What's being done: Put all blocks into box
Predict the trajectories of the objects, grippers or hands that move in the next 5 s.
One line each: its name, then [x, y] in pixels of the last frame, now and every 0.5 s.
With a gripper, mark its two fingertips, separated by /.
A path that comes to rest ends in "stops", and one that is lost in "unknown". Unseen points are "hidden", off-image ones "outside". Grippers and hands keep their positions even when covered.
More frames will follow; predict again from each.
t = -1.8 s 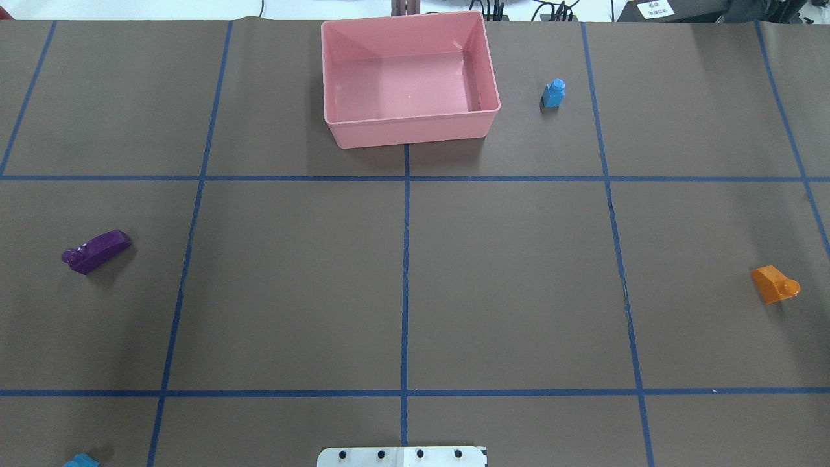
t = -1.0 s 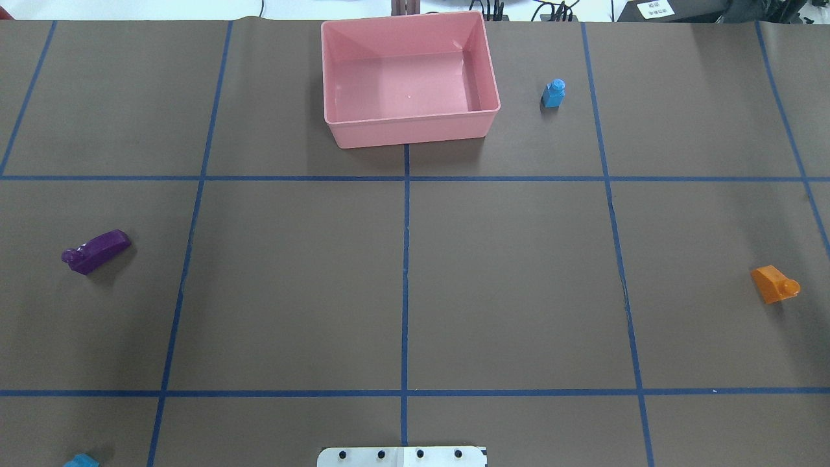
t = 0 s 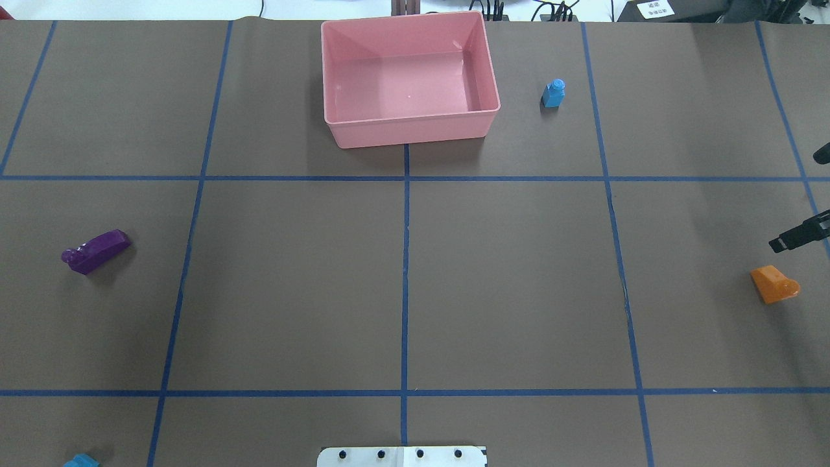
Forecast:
orange block: [774, 284] [774, 284] [776, 281] [777, 277] [783, 250] [779, 193] [736, 139] [675, 103] [609, 80] [546, 59] [485, 39]
purple block: [97, 252] [97, 252] [97, 252] [97, 252] [97, 252] [97, 252] [97, 252] [97, 252] [96, 253] [96, 243] [95, 228]
robot's left gripper: outside outside outside outside outside outside [22, 212]/[60, 236] [62, 238]/[98, 263] [74, 246]/[104, 268] [89, 259]/[102, 268] [83, 236]/[97, 244]
robot's right gripper: [773, 245]/[810, 229] [769, 285]/[806, 268] [767, 292]/[803, 276] [770, 291]/[786, 284] [776, 264]/[790, 259] [773, 201]/[788, 196] [729, 142]/[744, 139] [660, 108]/[676, 109] [596, 87]/[613, 89] [533, 56]/[551, 57] [459, 46]/[478, 47]

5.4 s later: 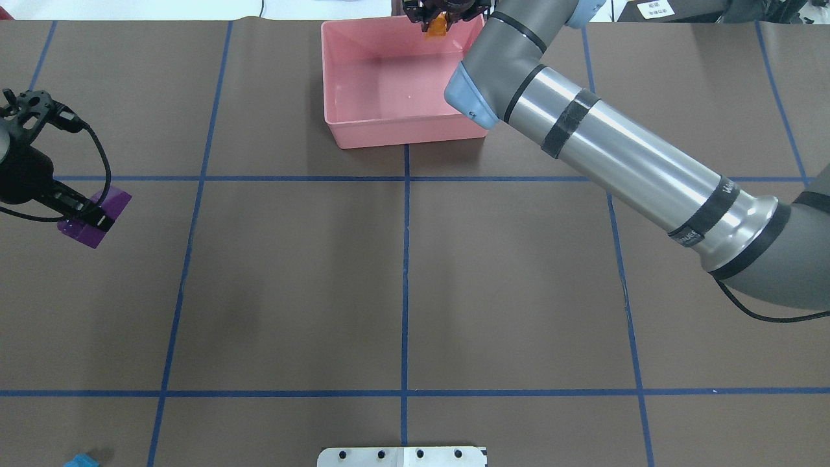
orange block: [437, 23] [421, 73] [415, 92] [415, 92] [415, 92] [415, 92] [431, 88] stops
purple block: [95, 217] [174, 156] [240, 109] [299, 69] [359, 29] [378, 41] [383, 81] stops
small blue block: hidden hidden hidden hidden [554, 93] [554, 93] [554, 93] [554, 93] [555, 87] [560, 65] [563, 49]
robot's left gripper: [88, 218]/[103, 226] [149, 172]/[166, 177] [283, 95]/[302, 95] [343, 37]/[361, 35] [357, 16]/[375, 15] [367, 26]/[385, 26] [356, 27]/[403, 28] [345, 18]/[396, 18] [258, 54]/[312, 62] [128, 122]/[183, 141] [37, 197]/[89, 226]
robot's right gripper: [425, 28]/[443, 27] [416, 18]/[451, 18] [471, 7]/[520, 1] [533, 43]/[576, 29] [546, 79]/[587, 66] [542, 100]/[582, 88] [537, 95]/[577, 84] [537, 95]/[574, 85] [539, 97]/[569, 90] [544, 88]/[559, 85] [550, 29]/[567, 28]

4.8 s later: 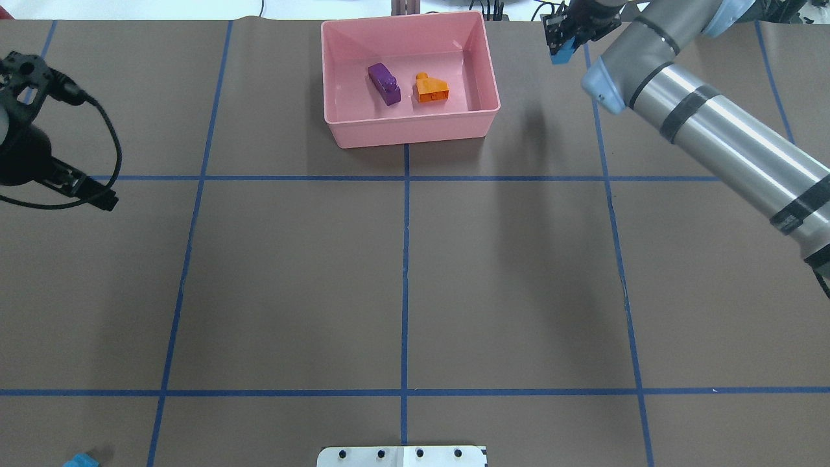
small blue block: [563, 49] hidden [464, 6] [438, 20] [433, 37] [430, 54] [427, 67] stops
long blue block: [80, 463] [80, 463] [80, 463] [80, 463] [80, 463] [80, 463] [80, 463] [79, 463] [74, 463] [64, 461] [76, 419]
robot's left gripper: [56, 175]/[110, 200] [28, 251]/[74, 282] [23, 339]/[70, 367] [24, 396]/[71, 421] [31, 455]/outside outside outside outside outside outside [46, 444]/[65, 451]
robot's right gripper: [551, 53]/[566, 51] outside [451, 3]/[469, 8] [426, 21]/[444, 24] [418, 12]/[449, 17] [408, 2]/[457, 10] outside/[460, 2] outside outside [637, 52]/[705, 33] [710, 139]/[769, 120]

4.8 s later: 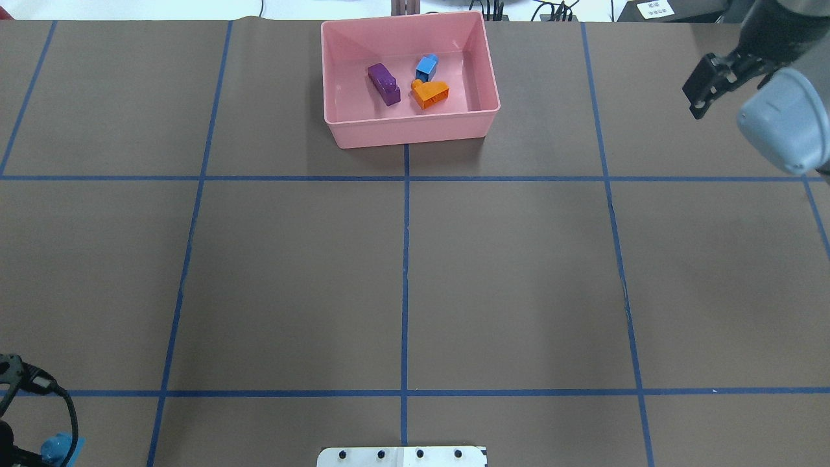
orange block: [429, 93] [429, 93] [429, 93] [429, 93] [429, 93] [429, 93] [429, 93] [429, 93] [438, 93] [447, 92] [447, 92]
small blue block: [427, 67] [427, 67] [427, 67] [427, 67] [427, 67] [427, 67] [427, 67] [427, 67] [435, 66] [444, 64] [444, 64]
long blue block: [57, 459] [113, 338] [201, 198] [286, 78] [355, 7] [366, 0] [373, 0] [379, 10] [393, 44] [406, 74] [406, 74]
robot's left gripper: outside [98, 333]/[118, 338] [189, 161]/[212, 161] [272, 61]/[293, 56] outside outside outside outside [370, 21]/[390, 10] [363, 32]/[406, 10] [366, 33]/[410, 10]
robot's right gripper: [694, 114]/[757, 95] [745, 178]/[799, 160] [813, 236]/outside outside outside outside outside outside outside outside outside

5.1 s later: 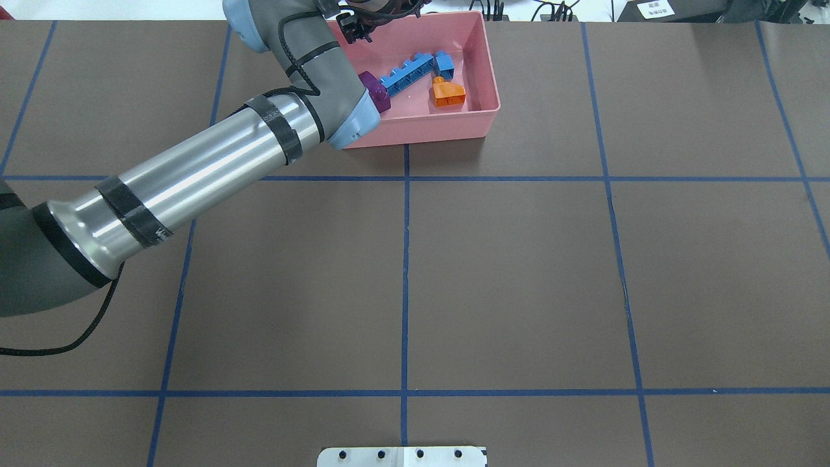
green block: hidden hidden [794, 74] [700, 68] [536, 55] [477, 43] [464, 65] stops
robot's left gripper: [366, 34]/[411, 12] [350, 54]/[394, 32] [255, 99]/[300, 86] [101, 137]/[153, 132] outside/[32, 167] outside outside outside outside outside outside
robot's right gripper: outside outside outside [675, 73]/[694, 70] [517, 57]/[535, 56] [458, 43]/[476, 42] [433, 26]/[477, 26] outside [685, 60]/[734, 49] [819, 146]/outside outside

